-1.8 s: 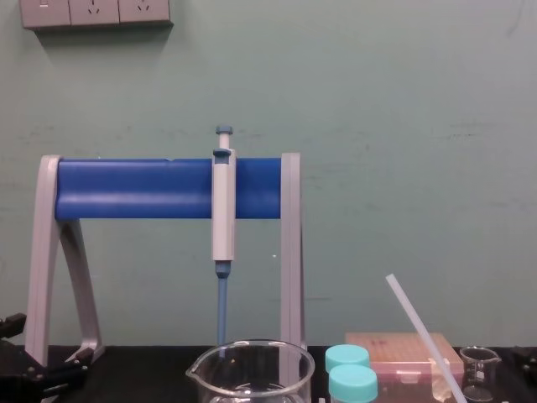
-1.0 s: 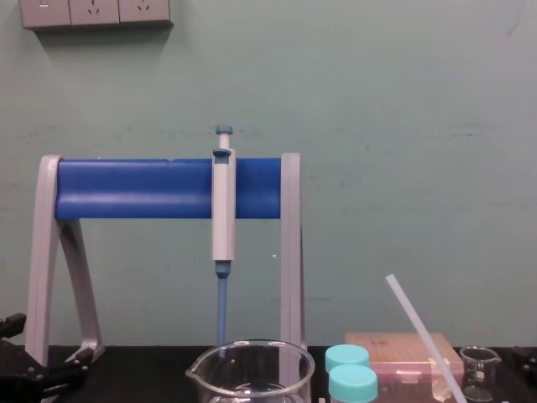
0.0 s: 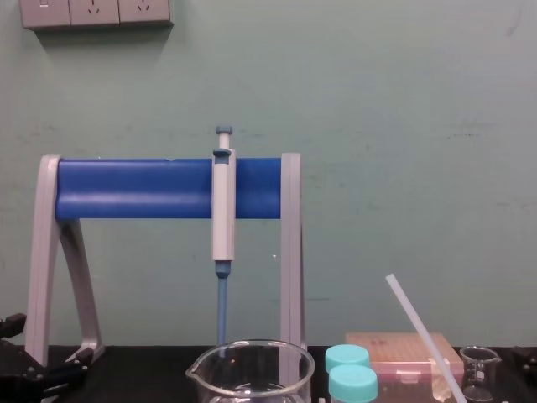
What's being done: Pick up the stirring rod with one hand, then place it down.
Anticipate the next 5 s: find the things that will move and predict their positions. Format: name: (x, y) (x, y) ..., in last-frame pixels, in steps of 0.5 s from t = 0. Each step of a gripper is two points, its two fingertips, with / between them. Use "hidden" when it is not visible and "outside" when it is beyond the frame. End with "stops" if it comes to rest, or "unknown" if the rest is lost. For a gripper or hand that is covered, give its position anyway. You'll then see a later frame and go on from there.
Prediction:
right black gripper: (514, 354)/(535, 323) (489, 306)/(535, 262) (460, 280)/(521, 232) (427, 291)/(482, 249) (394, 302)/(443, 265) (382, 316)/(428, 283) (375, 331)/(419, 301) (379, 328)/(414, 303) (383, 325)/(410, 305) (392, 320)/(406, 310) (398, 318)/(404, 313)

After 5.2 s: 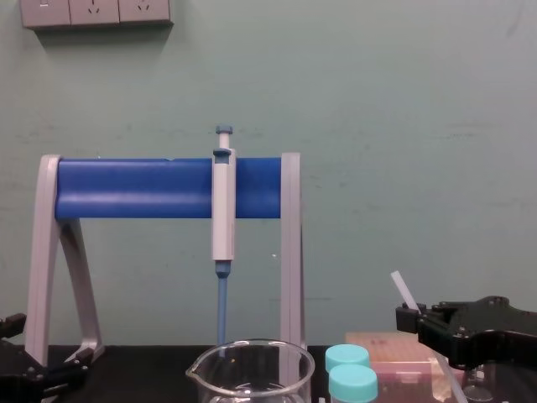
white translucent stirring rod: (445, 365) (454, 328) (472, 268) (491, 229) (499, 236) (497, 239) stops
right black gripper: (398, 318)/(404, 313) (408, 270)/(416, 265) (431, 199)/(441, 193) (461, 161)/(472, 156) (474, 166)/(485, 161) stops

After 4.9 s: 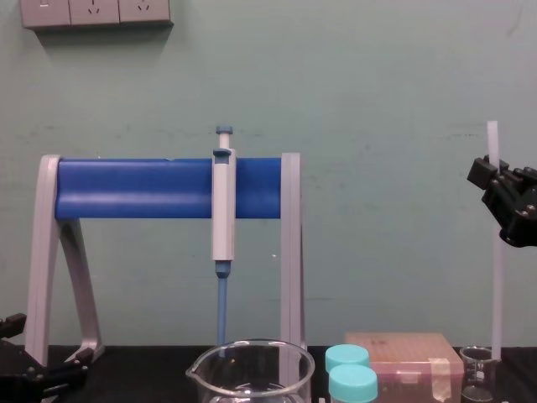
white translucent stirring rod: (497, 240) (497, 240) (482, 253) (474, 264) (472, 273) (474, 281) (473, 297) (468, 314) (467, 328) (467, 342) (467, 356)
right black gripper: (472, 170)/(482, 165) (472, 170)/(482, 165) (454, 181)/(464, 175) (444, 191)/(455, 185) (440, 200)/(452, 194) (442, 208)/(453, 201) (441, 225)/(452, 218) (435, 244)/(445, 237) (433, 261)/(443, 254) (433, 277)/(442, 271) (432, 293)/(441, 287)

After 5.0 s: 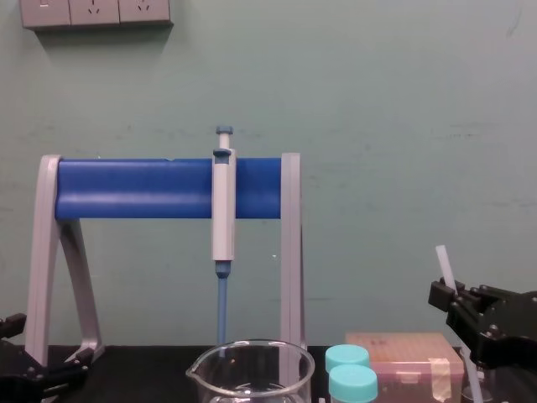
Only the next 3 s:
white translucent stirring rod: (467, 356) (458, 360) (449, 364) (443, 367) stops
right black gripper: (432, 293)/(441, 287) (421, 297)/(448, 282) (410, 300)/(456, 277) (418, 301)/(473, 271) (455, 299)/(505, 266) (491, 296)/(535, 260) (484, 313)/(535, 279)

